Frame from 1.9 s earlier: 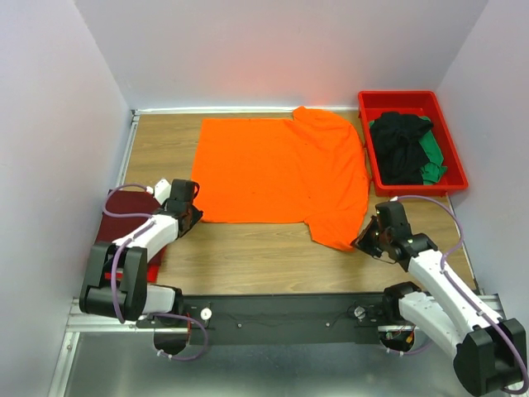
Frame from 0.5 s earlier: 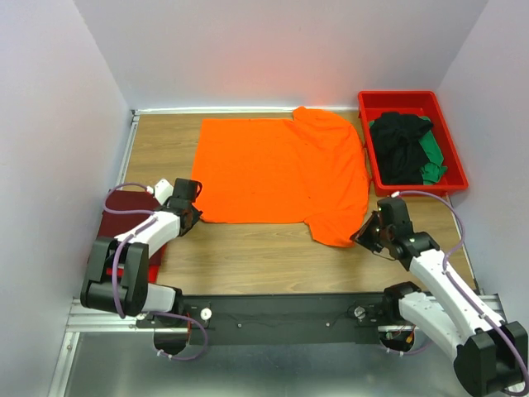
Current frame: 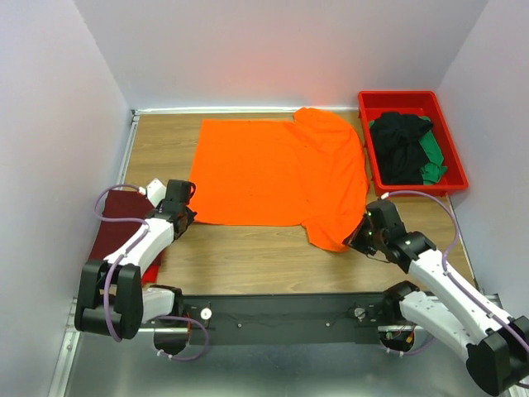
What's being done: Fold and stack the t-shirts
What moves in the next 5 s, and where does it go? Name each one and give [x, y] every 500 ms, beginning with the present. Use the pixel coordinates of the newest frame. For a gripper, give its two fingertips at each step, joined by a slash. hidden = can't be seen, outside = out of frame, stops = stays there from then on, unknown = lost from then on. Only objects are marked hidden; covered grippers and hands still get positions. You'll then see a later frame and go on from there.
orange t-shirt: [283, 175] [283, 175] [282, 168] [281, 162] [281, 159] stops
robot's left gripper: [185, 219]/[185, 219] [185, 220]/[185, 220] [192, 194]/[192, 194] [197, 171]/[197, 171] [190, 168]/[190, 168] [190, 165]/[190, 165] [190, 164]/[190, 164] [188, 164]/[188, 164] [190, 162]/[190, 162] [181, 165]/[193, 153] [186, 195]/[196, 184]
robot's right gripper: [345, 241]/[345, 241] [346, 233]/[346, 233] [336, 195]/[336, 195] [340, 169]/[340, 169] [338, 154]/[338, 154] [344, 149]/[344, 149] [348, 154]/[348, 154] [351, 153]/[351, 153] [352, 149]/[352, 149] [337, 138]/[353, 147] [347, 176]/[358, 183]

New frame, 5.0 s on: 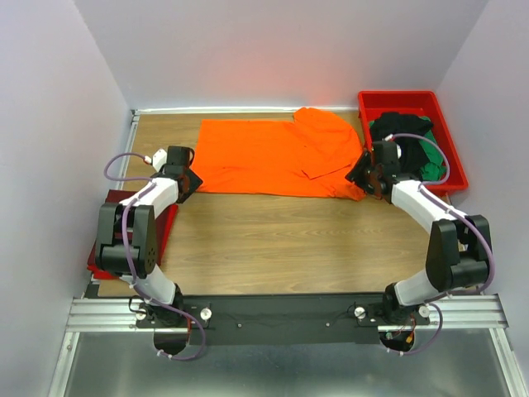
orange t-shirt: [280, 156] [280, 156] [280, 156] [278, 157] [273, 159] [272, 159] [272, 159] [272, 159] [273, 162] [275, 168] [274, 183]
robot's left gripper: [186, 195]/[196, 184] [190, 193]/[199, 183] [189, 192]/[195, 185] [184, 191]/[184, 191] [179, 192]/[179, 192] [179, 192]/[179, 192] [179, 192]/[179, 192] [179, 192]/[179, 192] [180, 195]/[180, 195] [178, 199]/[178, 199] [175, 211]/[175, 211]
robot's right gripper: [347, 176]/[358, 183] [352, 184]/[362, 190] [353, 184]/[363, 190] [355, 186]/[364, 191] [348, 192]/[356, 196] [350, 199]/[358, 203] [346, 198]/[353, 202] [351, 202]/[354, 203] [361, 198]/[362, 198] [368, 203]/[368, 203] [363, 215]/[366, 218]

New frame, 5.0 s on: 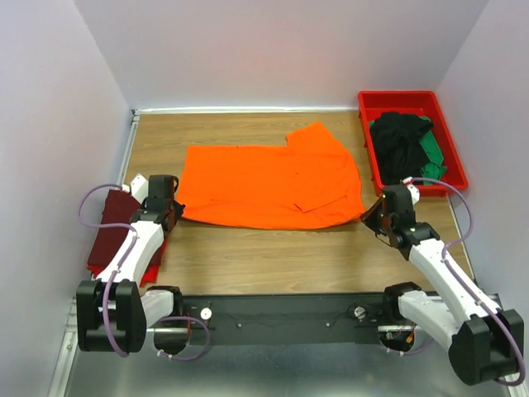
robot's left gripper: [174, 212]/[175, 211] [170, 199]/[179, 190] [217, 178]/[227, 174] [222, 178]/[231, 175] [223, 179]/[232, 176] [220, 171]/[229, 167] [186, 138]/[193, 132] [186, 147]/[192, 142] [186, 150]/[190, 146] [188, 148]/[188, 148] [189, 146]/[189, 146]
robot's right gripper: [362, 215]/[367, 219] [354, 204]/[363, 209] [325, 201]/[333, 204] [319, 196]/[328, 198] [311, 178]/[319, 181] [311, 167]/[320, 170] [318, 131]/[327, 134] [315, 133]/[324, 135] [319, 136]/[327, 138] [325, 128]/[336, 132] [327, 133]/[337, 136]

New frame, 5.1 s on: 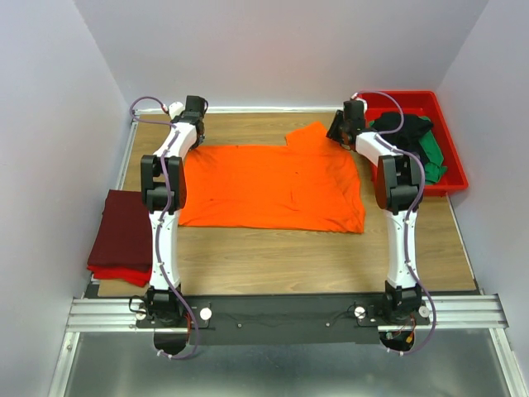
robot's left gripper: [189, 146]/[189, 146] [189, 146]/[189, 146] [190, 145]/[190, 145] [190, 145]/[190, 145] [188, 142]/[188, 142] [190, 135]/[190, 135] [186, 142]/[186, 142] [186, 156]/[186, 156] [185, 160]/[185, 160] [184, 172]/[187, 168] [180, 164]/[190, 155]
robot's right gripper: [327, 133]/[337, 137] [327, 135]/[335, 138] [328, 138]/[330, 139] [332, 139]/[332, 139] [336, 127]/[336, 127] [342, 117]/[342, 117] [347, 141]/[347, 141] [351, 159]/[351, 159] [353, 168]/[353, 168] [349, 181]/[353, 182] [342, 164]/[357, 170]

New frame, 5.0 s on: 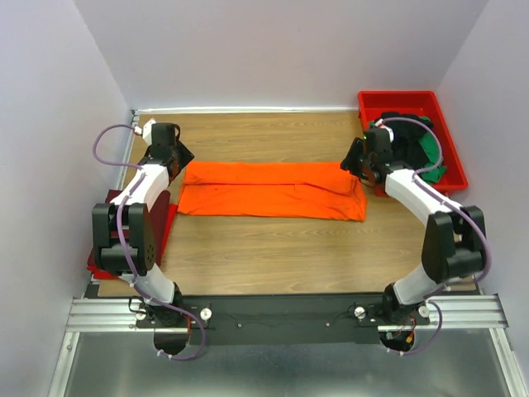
robot's left gripper: [180, 164]/[190, 155] [206, 163]/[217, 157] [209, 164]/[220, 158] [210, 164]/[221, 158] [211, 164]/[222, 159] [212, 164]/[223, 159] [213, 165]/[224, 159] [213, 165]/[225, 159] [216, 168]/[227, 163] [215, 171]/[225, 165] [214, 183]/[222, 178]
robot's right gripper: [342, 163]/[357, 170] [338, 169]/[352, 174] [342, 172]/[346, 173] [337, 172]/[347, 175] [343, 170]/[354, 174] [343, 172]/[353, 176] [345, 176]/[347, 177] [343, 177]/[343, 177] [343, 198]/[343, 198] [340, 206]/[346, 209] [337, 187]/[347, 191]

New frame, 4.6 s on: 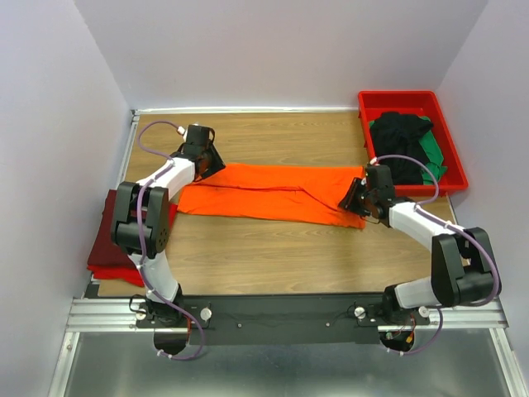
robot's left gripper: [214, 172]/[224, 166] [214, 188]/[222, 183] [214, 187]/[222, 182] [214, 187]/[222, 182] [214, 187]/[222, 182] [215, 187]/[223, 182] [215, 186]/[224, 181] [214, 181]/[225, 175] [215, 183]/[225, 178] [225, 200]/[229, 198] [284, 219]/[288, 218]
robot's right gripper: [339, 204]/[347, 207] [333, 179]/[343, 182] [312, 173]/[322, 175] [307, 178]/[313, 179] [308, 183]/[309, 183] [298, 198]/[299, 198] [299, 194]/[308, 195] [317, 190]/[327, 192] [314, 199]/[323, 200] [309, 172]/[321, 175] [296, 148]/[311, 149]

